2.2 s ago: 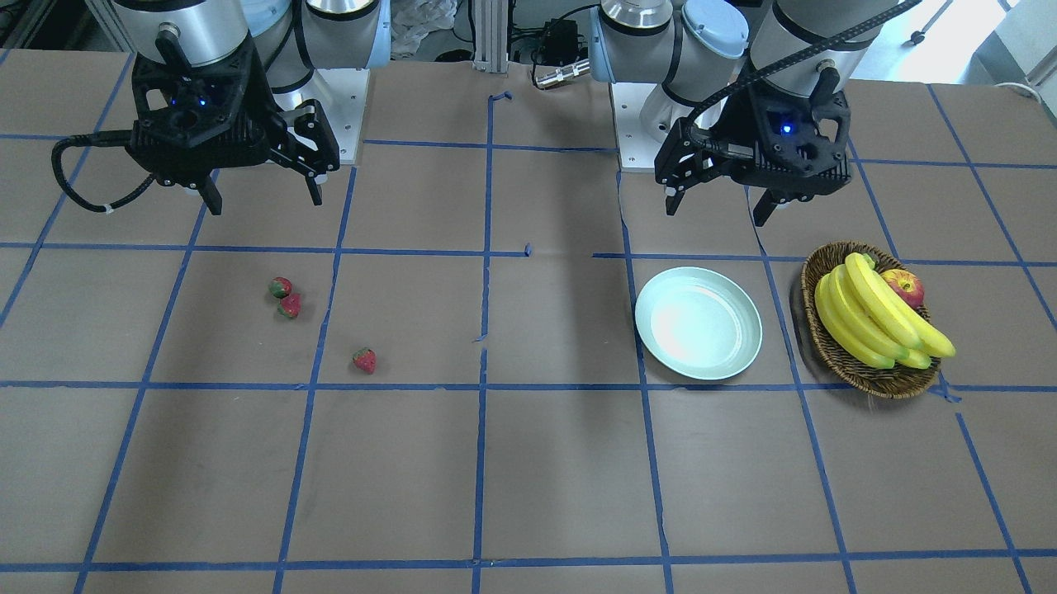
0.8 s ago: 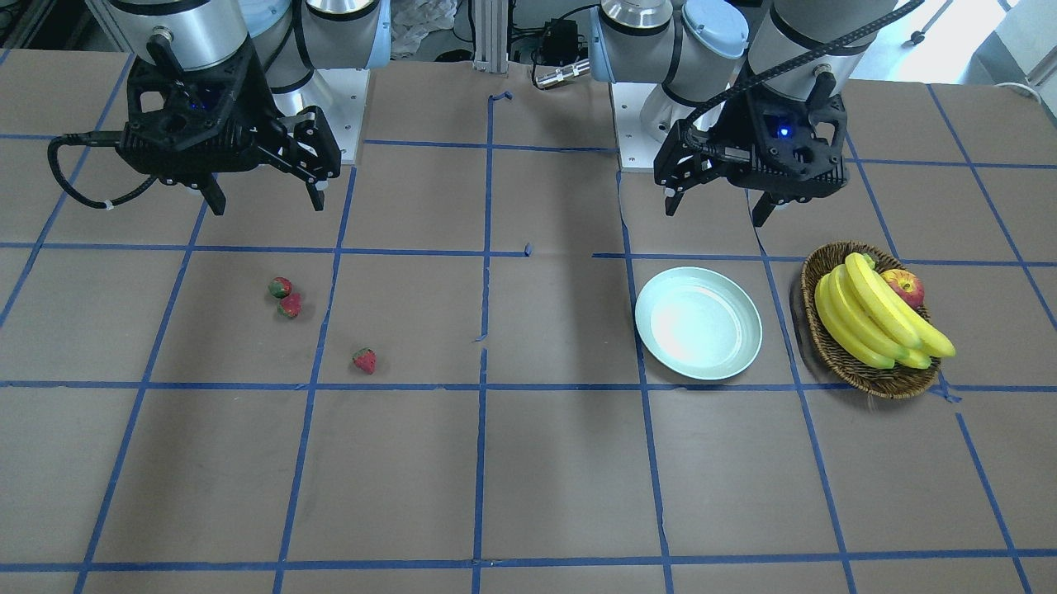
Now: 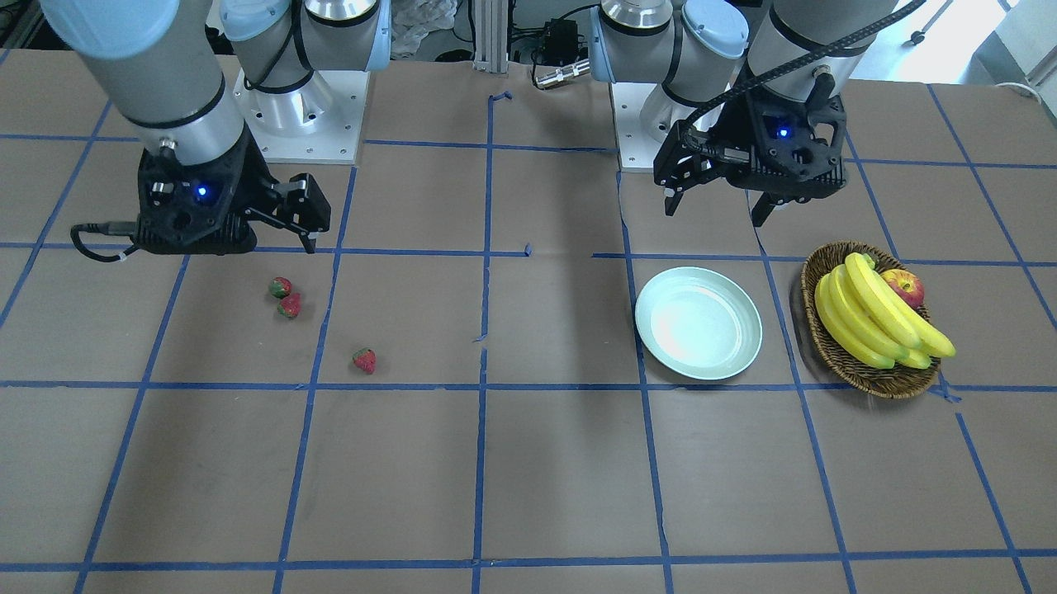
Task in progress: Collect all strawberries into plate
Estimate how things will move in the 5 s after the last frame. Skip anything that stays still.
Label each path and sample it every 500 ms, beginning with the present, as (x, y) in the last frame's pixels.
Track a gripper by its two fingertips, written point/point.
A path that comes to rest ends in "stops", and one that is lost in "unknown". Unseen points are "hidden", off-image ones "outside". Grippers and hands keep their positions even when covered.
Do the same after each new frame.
red strawberry: (279, 287) hidden hidden hidden hidden hidden hidden hidden hidden (459, 316) (522, 309)
robot's right gripper: (310, 246)/(228, 248) (306, 292)/(237, 291) (305, 281)/(245, 284) (308, 273)/(254, 289) (311, 277)/(261, 293) (296, 290)/(274, 296) (280, 295)/(259, 302) (301, 311)/(278, 316) (366, 326)/(343, 325) (478, 319)/(457, 316) (531, 313)/(511, 310)

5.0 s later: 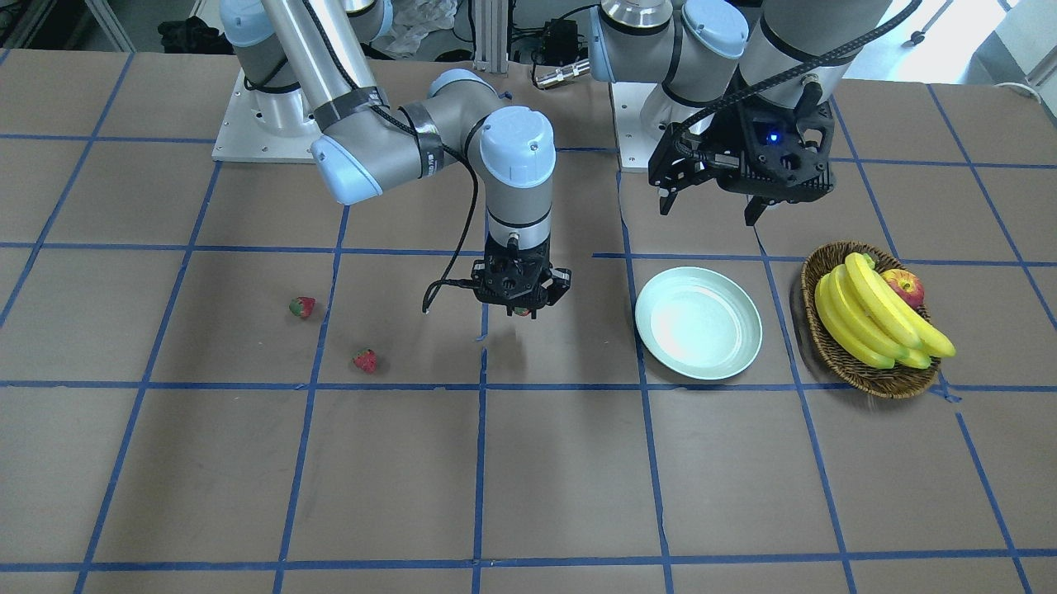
red strawberry: (302, 307) (302, 307) hidden hidden hidden hidden (302, 307) (337, 313) (391, 322) (445, 330) (484, 330)
robot's right gripper: (530, 312)/(510, 310) (535, 321)/(514, 318) (499, 312)/(441, 303) (383, 343)/(321, 327) (345, 315)/(285, 309) (335, 296)/(281, 292) (330, 300)/(284, 297) (318, 306)/(294, 305) (326, 321)/(306, 319) (440, 331)/(420, 327) (555, 327)/(536, 324)

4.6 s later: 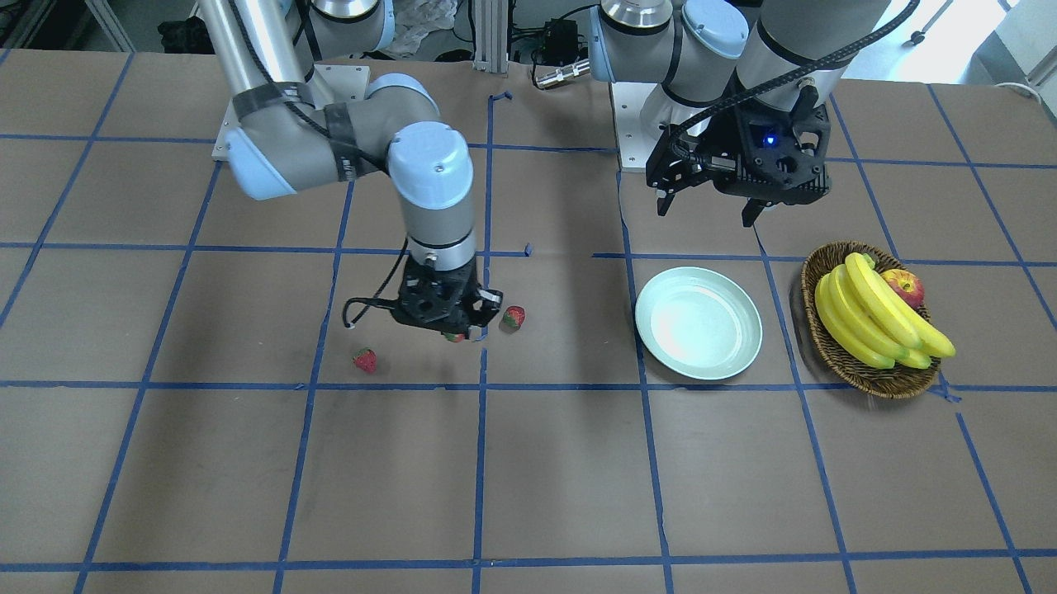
red strawberry: (453, 332) (489, 329) (525, 327) (562, 325) stops
red strawberry: (363, 360) (363, 360) (363, 360) (363, 360) (363, 360) (363, 360) (368, 362) (373, 365) (410, 365) (463, 360) (500, 352)
robot's right gripper: (458, 332)/(439, 328) (562, 324)/(543, 322) (574, 316)/(546, 313) (535, 307)/(476, 298) (417, 343)/(358, 328) (378, 354)/(320, 346) (383, 359)/(334, 353) (376, 366)/(348, 362) (430, 371)/(410, 366) (538, 343)/(519, 340) (548, 340)/(528, 338)

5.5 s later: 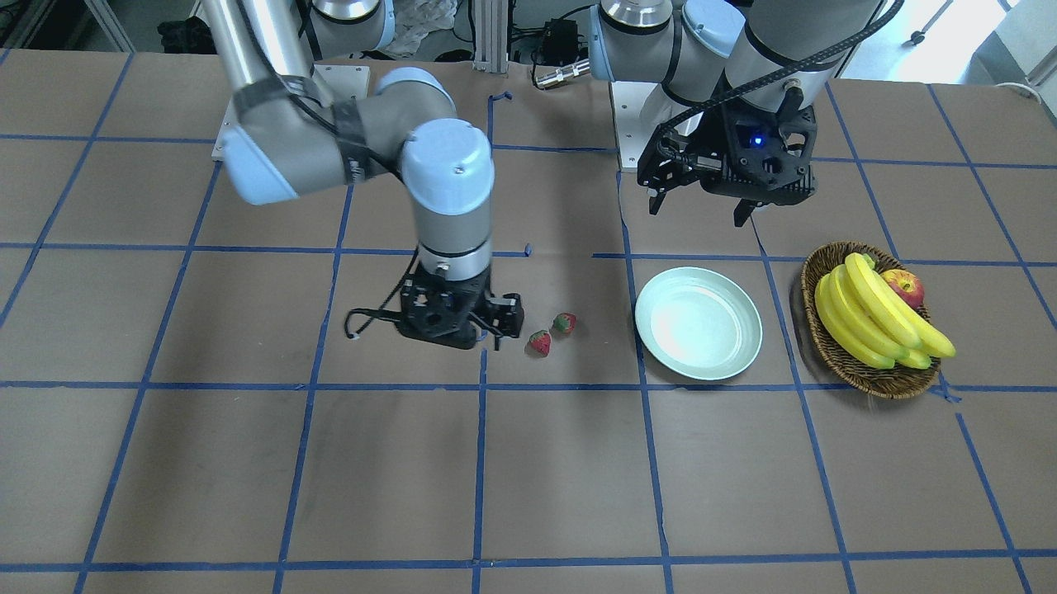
robot's left gripper: (734, 219)/(656, 210) (733, 220)/(656, 210) (726, 224)/(650, 215) (685, 254)/(612, 246) (630, 296)/(563, 294) (620, 311)/(557, 309) (609, 315)/(552, 315) (601, 320)/(551, 316) (584, 325)/(561, 324) (586, 326)/(567, 325) (659, 317)/(639, 317)
robot's right gripper: (502, 343)/(441, 331) (344, 337)/(275, 326) (234, 264)/(150, 266) (254, 200)/(165, 205) (242, 211)/(150, 212) (240, 224)/(148, 221) stops

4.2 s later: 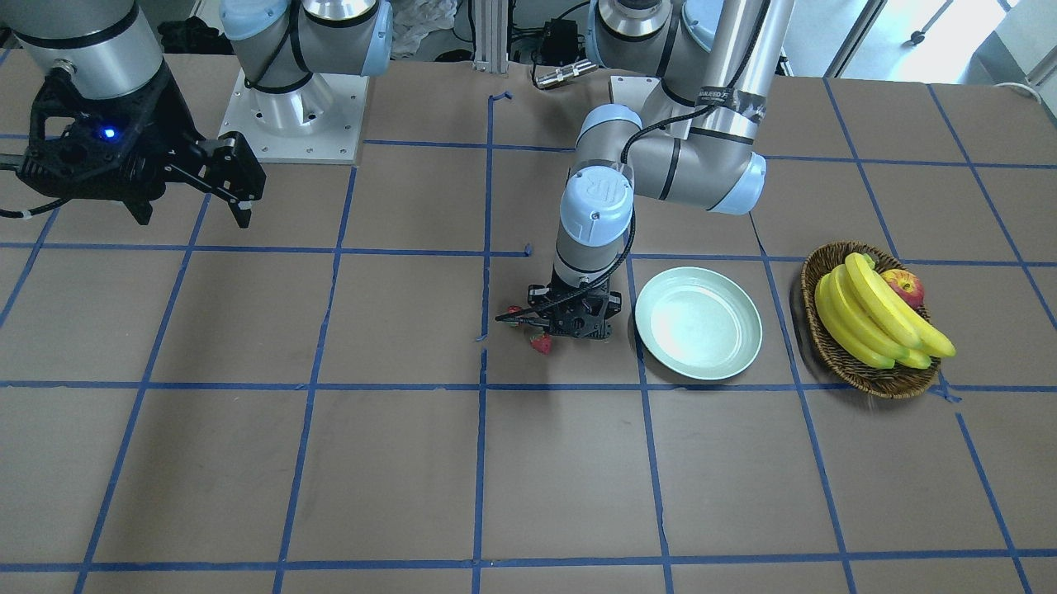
red strawberry: hidden hidden hidden (687, 317) (680, 331) (672, 345) (672, 345) (672, 345) hidden hidden hidden
robot's left gripper: (580, 326)/(562, 325) (598, 324)/(579, 323) (682, 313)/(663, 312) (714, 305)/(691, 303) (694, 316)/(639, 314) (606, 330)/(549, 335) (573, 340)/(519, 348) (568, 344)/(523, 350) (555, 351)/(536, 353) (633, 347)/(612, 348) (706, 324)/(686, 323)

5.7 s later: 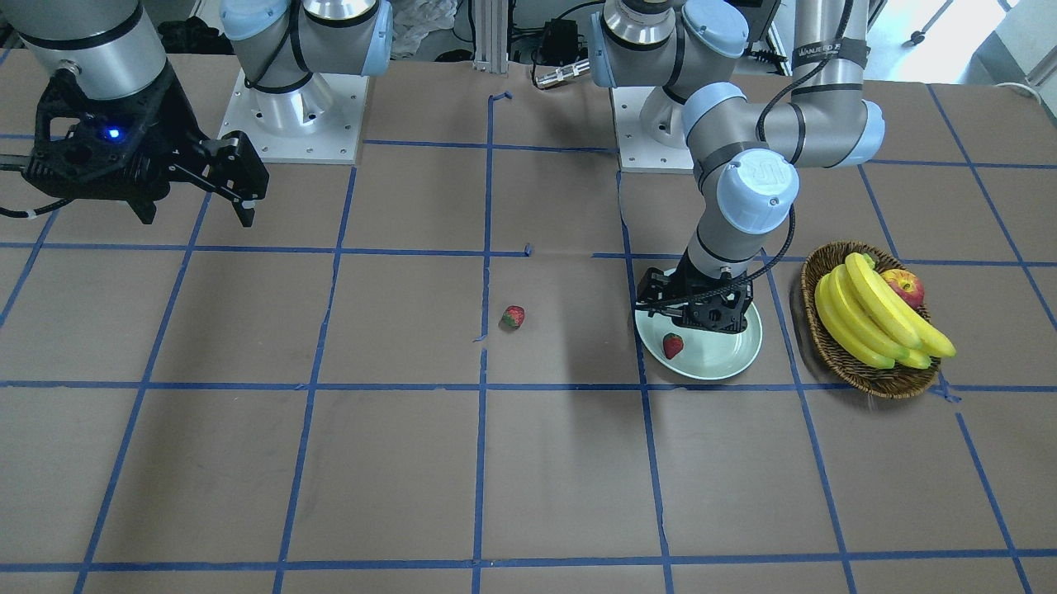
red strawberry: (514, 317) (514, 317) hidden hidden hidden hidden hidden hidden (704, 332) stops
robot's left gripper: (708, 318)/(656, 313) (607, 312)/(550, 311) (550, 317)/(494, 319) (541, 322)/(493, 324) (533, 325)/(512, 326) (602, 343)/(582, 344) (711, 347)/(690, 346) (723, 332)/(697, 329) (777, 330)/(711, 321) (798, 257)/(718, 244) (793, 227)/(709, 215)

